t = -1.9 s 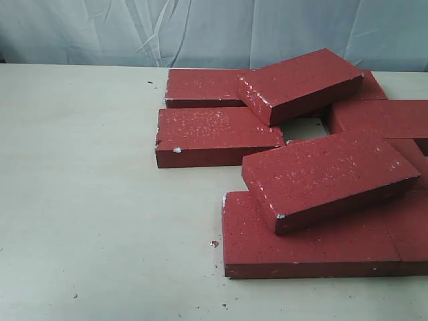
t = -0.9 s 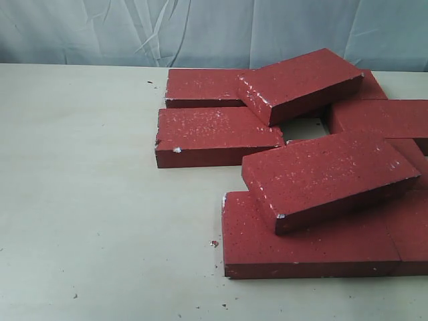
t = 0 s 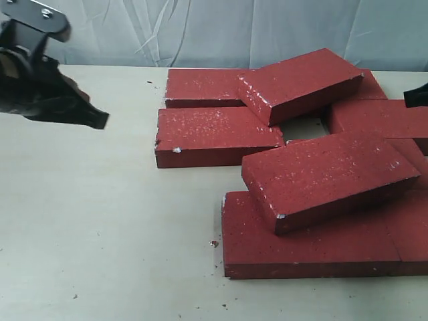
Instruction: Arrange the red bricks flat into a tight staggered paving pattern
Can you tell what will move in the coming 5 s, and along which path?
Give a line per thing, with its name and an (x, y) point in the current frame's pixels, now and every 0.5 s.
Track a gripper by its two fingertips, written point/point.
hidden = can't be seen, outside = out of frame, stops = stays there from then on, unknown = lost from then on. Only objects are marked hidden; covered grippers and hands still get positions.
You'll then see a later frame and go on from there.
red brick: (330, 181) (330, 181) (330, 181) (330, 181) (329, 179) (303, 164) (201, 134) (132, 165) (90, 187) (77, 181) (77, 177)
red brick with white chip: (219, 136) (219, 136) (219, 136) (219, 136) (219, 136) (219, 136) (219, 136) (219, 136) (221, 146) stops
red brick: (300, 86) (300, 86) (300, 86) (300, 86) (300, 86) (300, 86) (300, 86) (300, 86) (305, 88) (311, 89) (313, 88)
robot's left gripper: (83, 100)/(84, 100) (176, 161)/(176, 162) (228, 202)/(228, 202) (242, 205)/(242, 205) (251, 200)/(251, 200) (245, 191)/(245, 191) (109, 140)/(109, 141) (29, 190)/(29, 190) (21, 168)/(21, 168) (12, 155)/(12, 156) outside
robot's right gripper: outside outside (425, 137)/(425, 137) (416, 144)/(416, 144) (397, 154)/(397, 154) (373, 144)/(373, 144) (254, 105)/(254, 105) (177, 154)/(177, 154) (165, 208)/(165, 208) (156, 192)/(156, 192) (161, 203)/(161, 203)

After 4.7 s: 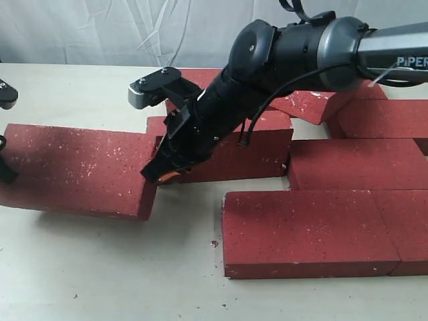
red brick: (76, 172) (78, 180) (81, 187) (84, 195) stops
red brick with white chip: (219, 146) (219, 146) (219, 146) (219, 146) (219, 146) (217, 133) (217, 133) (217, 136) (217, 136) (218, 130) (219, 129)
robot's left gripper: outside outside (71, 90)/(72, 90) (139, 112)/(139, 112) (186, 166)/(186, 166) (166, 122)/(166, 123) (148, 108)/(148, 108) (132, 123)/(132, 123) (140, 136)/(140, 136) (142, 135)/(142, 135) (140, 132)/(140, 132)
robot's right gripper: (154, 177)/(154, 177) (166, 197)/(166, 197) (249, 146)/(249, 146) (303, 118)/(303, 118) (293, 153)/(293, 153) (288, 125)/(288, 125) (290, 119)/(290, 119) (268, 150)/(268, 150) (257, 171)/(257, 171) (258, 151)/(258, 151) (257, 144)/(257, 144)

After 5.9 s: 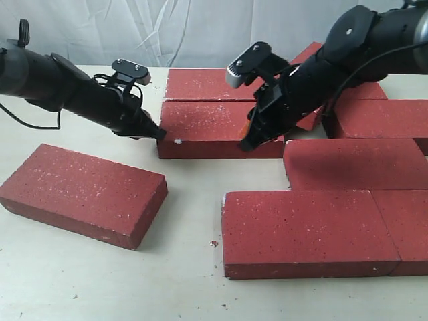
red brick with white chip: (221, 129) (222, 128) (223, 128) (224, 127) (230, 128) (237, 128) (247, 128) (258, 128) (268, 128) (273, 128) (278, 128)
robot's left gripper: (157, 133)/(157, 133) (161, 131)/(162, 132) (158, 128)/(158, 128) (158, 128)/(158, 128) (165, 135)/(165, 135) (172, 137)/(172, 137) (182, 128)/(182, 129) (194, 136)/(194, 137) (204, 137)/(204, 138) (212, 135)/(212, 136) (220, 135)/(220, 135)
robot's right gripper: (243, 137)/(243, 137) (230, 154)/(230, 154) (238, 141)/(238, 141) (246, 161)/(246, 161) (243, 151)/(243, 151) (248, 134)/(248, 134) (260, 123)/(260, 123) stops

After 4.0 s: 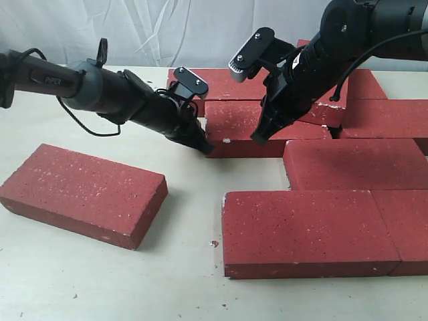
red brick with white chip: (268, 128) (273, 128) (278, 128) stops
red brick: (319, 83) (319, 83) (320, 82) (320, 82) (320, 82) (320, 82) (320, 82) (320, 82) (319, 82) (319, 82) (310, 80)
robot's left gripper: (204, 137)/(204, 138) (212, 135)/(212, 136) (220, 135)/(220, 135) (224, 137)/(224, 137) (220, 134)/(220, 134) (195, 128)/(195, 128) (184, 90)/(185, 90) (236, 69)/(236, 69) (278, 84)/(278, 84) (283, 87)/(284, 87) (291, 88)/(292, 88)
robot's right gripper: (263, 122)/(263, 122) (263, 122)/(263, 122) (262, 121)/(262, 121) (262, 121)/(262, 121) (262, 121)/(262, 121) (262, 121)/(262, 121) (282, 71)/(282, 71) (375, 37)/(375, 37) (374, 92)/(374, 92) (354, 99)/(354, 99) (346, 98)/(346, 98)

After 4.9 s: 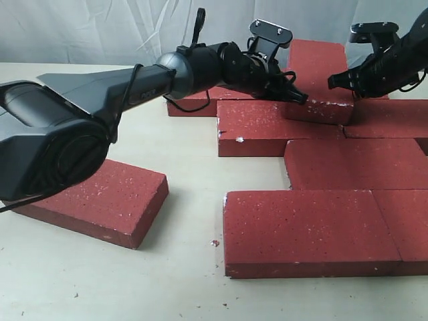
red brick: (84, 195) (84, 195) (84, 195) (84, 195) (84, 195) (84, 195) (84, 195) (84, 195) (86, 195) (96, 193) (114, 189)
red brick: (318, 82) (274, 73) (230, 65) (177, 63) (111, 90) (98, 101) (110, 116) stops
robot's left gripper: (292, 88)/(292, 88) (285, 62)/(285, 63) (245, 33)/(245, 33) (140, 52)/(140, 52) (63, 88)/(64, 88) (43, 101)/(43, 101) (43, 98)/(43, 98) outside (5, 160)/(5, 160) (14, 170)/(14, 170) (50, 176)/(50, 176)
robot's right gripper: (346, 99)/(346, 99) (341, 73)/(341, 73) (295, 71)/(295, 71) (211, 78)/(211, 78) (142, 101)/(142, 101) (121, 107)/(121, 107) (156, 119)/(156, 119) (193, 182)/(193, 182) (121, 256)/(121, 256) (127, 260)/(127, 260) (185, 224)/(185, 224)

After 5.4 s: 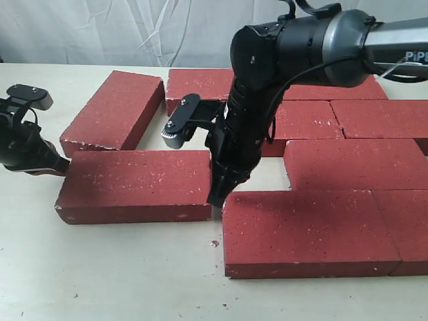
red brick: (135, 186) (139, 185) (139, 185) (144, 182) (148, 180) (149, 177) (146, 181) (151, 177) (156, 173) (159, 172) (174, 172)
robot's left gripper: (67, 170)/(67, 170) (72, 166)/(72, 166) (53, 163)/(53, 163) (71, 165)/(71, 165) (84, 158)/(84, 158) (87, 153)/(87, 153) (58, 148)/(58, 148) (89, 170)/(89, 170) (90, 168)/(90, 168) (95, 164)/(95, 164) (108, 164)/(108, 164)
robot's right gripper: (220, 191)/(220, 191) (238, 199)/(238, 199) (180, 210)/(180, 210) (174, 217)/(174, 217) (185, 208)/(185, 208) (185, 198)/(185, 198) (167, 210)/(167, 210) (181, 210)/(181, 210) (179, 207)/(179, 207) (206, 163)/(206, 163) (243, 139)/(243, 139)

